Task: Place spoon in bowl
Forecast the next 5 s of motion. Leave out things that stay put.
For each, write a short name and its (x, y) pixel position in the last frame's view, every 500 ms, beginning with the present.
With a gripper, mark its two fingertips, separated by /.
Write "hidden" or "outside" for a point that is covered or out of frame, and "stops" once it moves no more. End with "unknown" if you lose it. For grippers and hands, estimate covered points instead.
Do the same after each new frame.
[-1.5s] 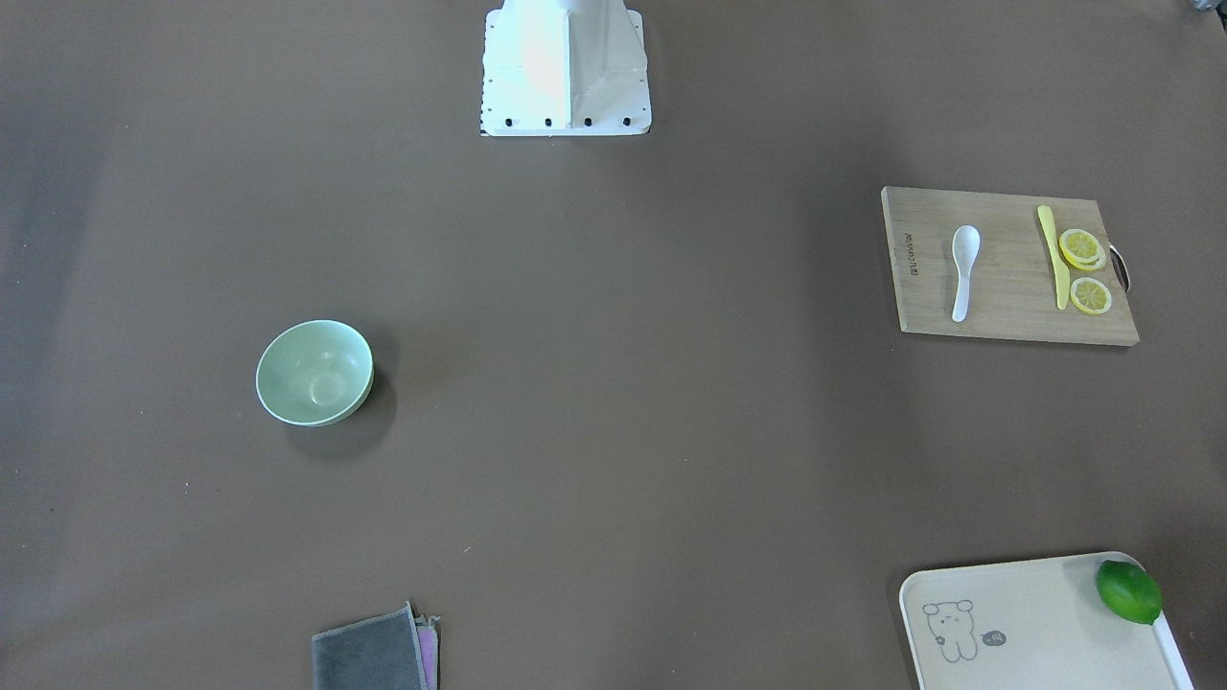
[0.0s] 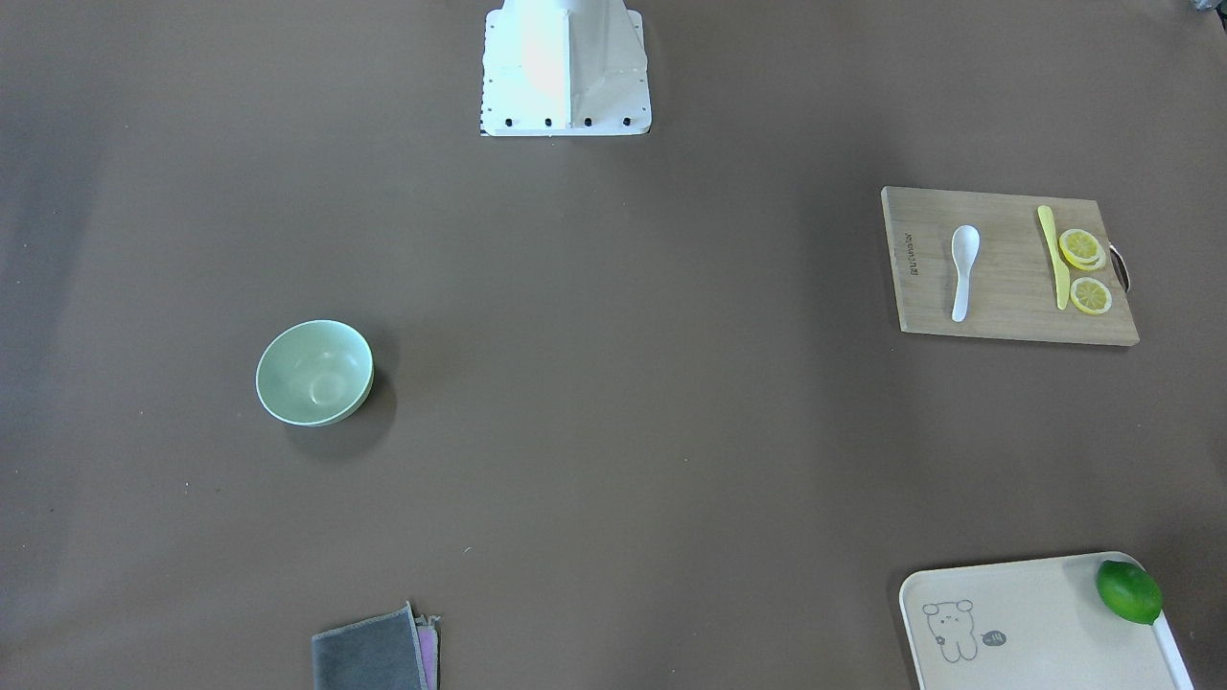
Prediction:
light green bowl: (314, 374) (314, 374) (314, 374) (314, 374) (314, 374) (314, 374) (314, 374) (314, 374) (314, 374) (318, 372) (358, 353)
robot's right gripper: outside outside outside outside outside outside (111, 312)/(40, 334) (218, 325)/(150, 342) (282, 352)/(215, 364) (306, 356)/(242, 368) (298, 364)/(275, 368)

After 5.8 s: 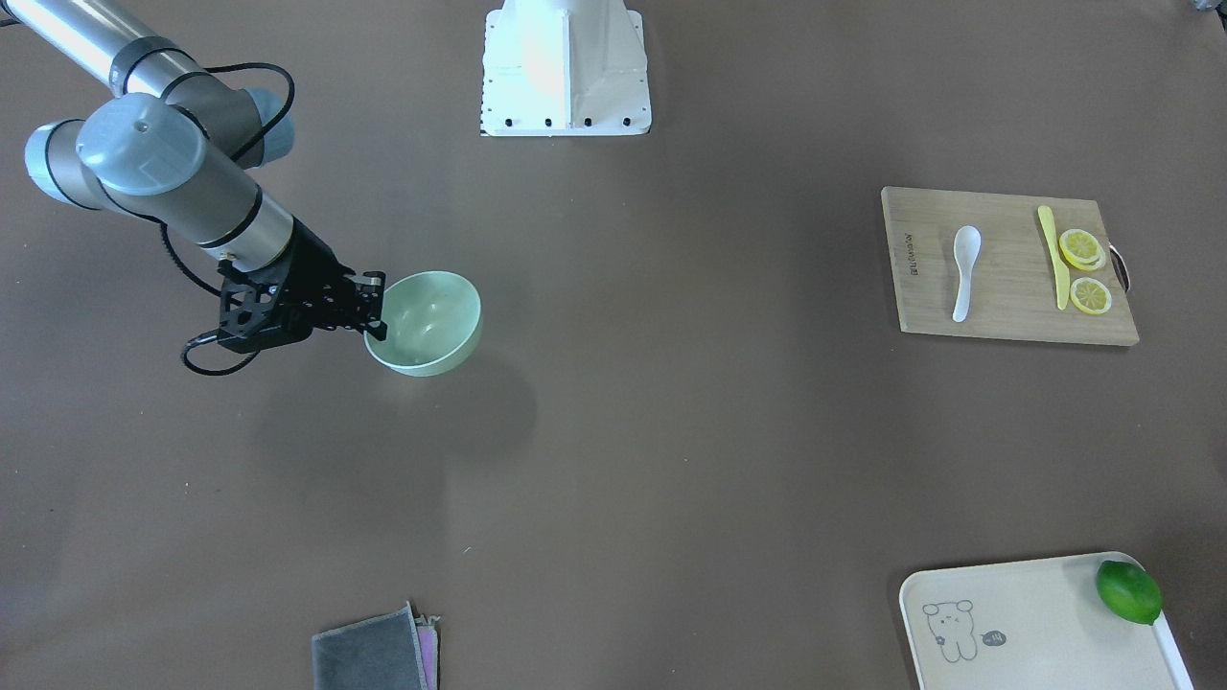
light green bowl: (424, 322) (482, 327) (540, 333) (571, 341) (573, 351) stops
robot's left gripper: outside outside outside outside outside/(1198, 290) (1139, 310)/(1071, 288) (1055, 292)/(991, 273) (1013, 288)/(949, 274) (1001, 294)/(944, 281) (995, 299)/(942, 286) (985, 299)/(937, 287)
robot's right gripper: (381, 338)/(379, 339) (479, 348)/(476, 348) (518, 355)/(515, 356) (538, 350)/(522, 354) (559, 342)/(497, 359) (492, 342)/(420, 362) (418, 361)/(345, 378) (403, 369)/(330, 384) stops

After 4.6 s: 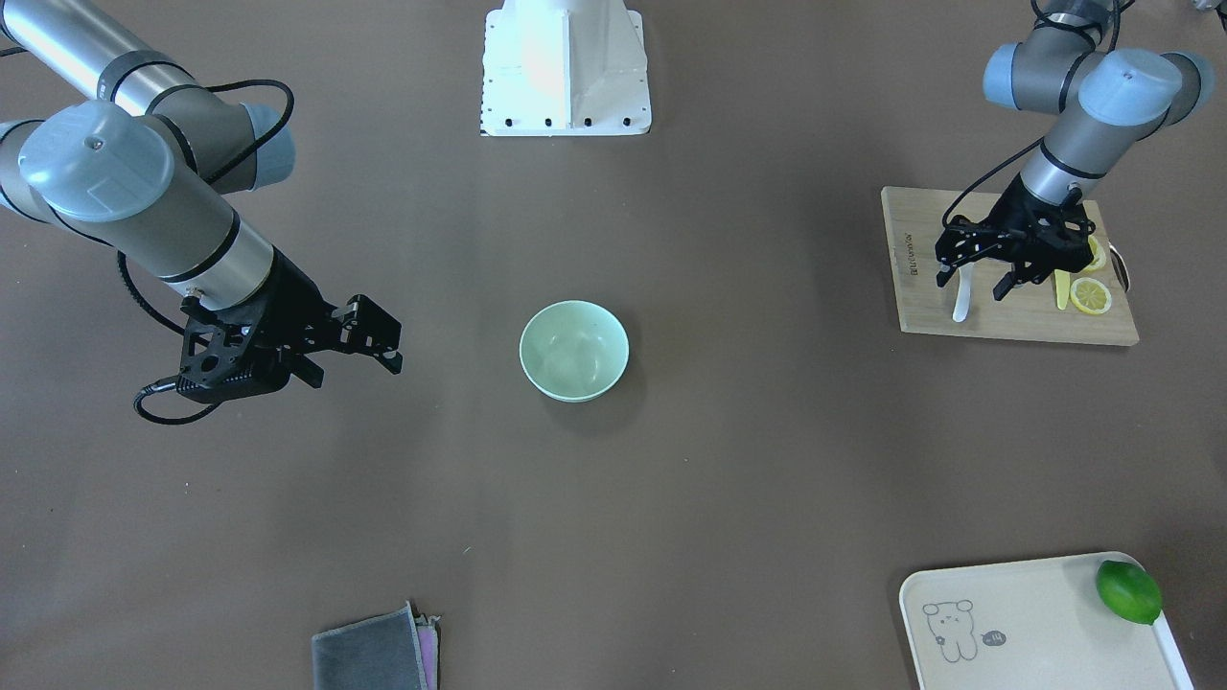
white spoon: (964, 270) (964, 270) (964, 270) (963, 270) (963, 270) (931, 266) (845, 280) (741, 301) (636, 322) (587, 358) (577, 372)
robot's left gripper: (993, 299)/(940, 286) (983, 299)/(937, 288) (975, 299)/(940, 291) (972, 299)/(945, 293) (962, 296)/(951, 293) (936, 284)/(925, 280) (828, 312)/(816, 307) (697, 327)/(684, 323) (604, 354)/(590, 352) (580, 376)/(567, 374) (583, 378)/(566, 376)
robot's right gripper: (398, 369)/(325, 382) (397, 369)/(324, 383) (394, 370)/(321, 383) (390, 370)/(317, 382) (391, 366)/(318, 378) (391, 361)/(318, 374) (381, 365)/(308, 378) (371, 369)/(298, 380) (351, 372)/(277, 385) (332, 379)/(257, 396) (329, 380)/(254, 397)

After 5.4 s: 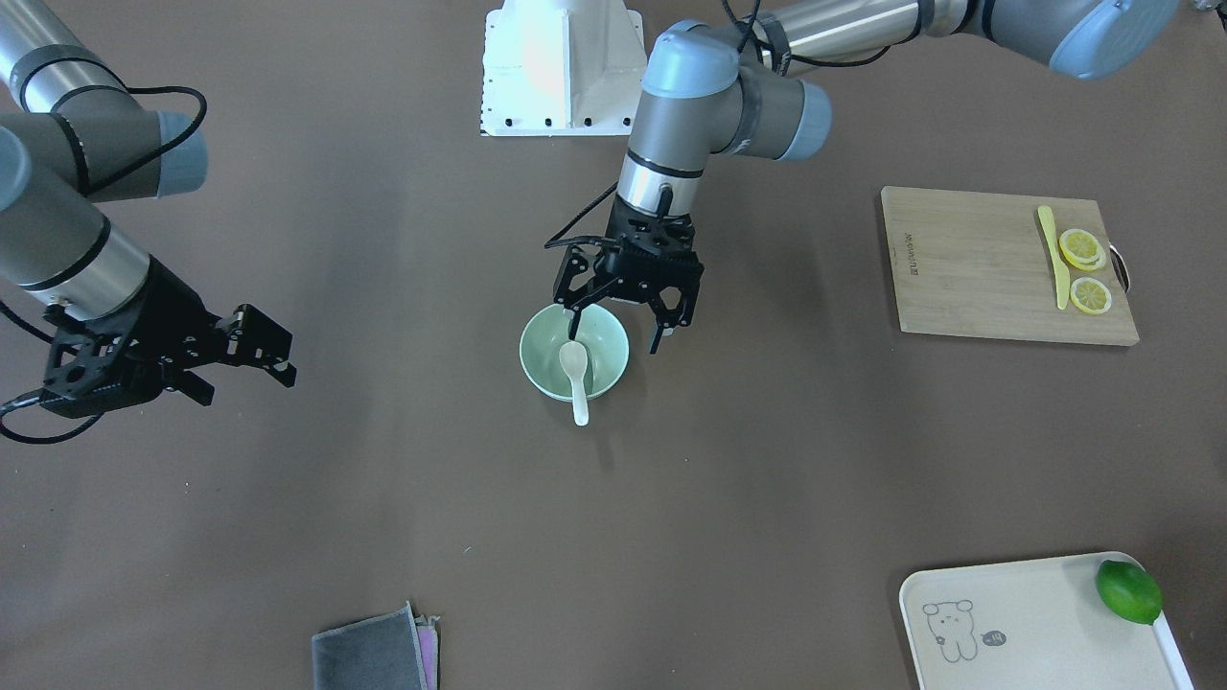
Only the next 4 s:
robot's left gripper: (650, 349)/(577, 335) (761, 321)/(681, 302) (913, 348)/(828, 334) (1205, 348)/(1108, 334) outside outside outside stops
robot's right gripper: (289, 382)/(212, 400) (100, 381)/(13, 408) outside outside outside outside outside stops

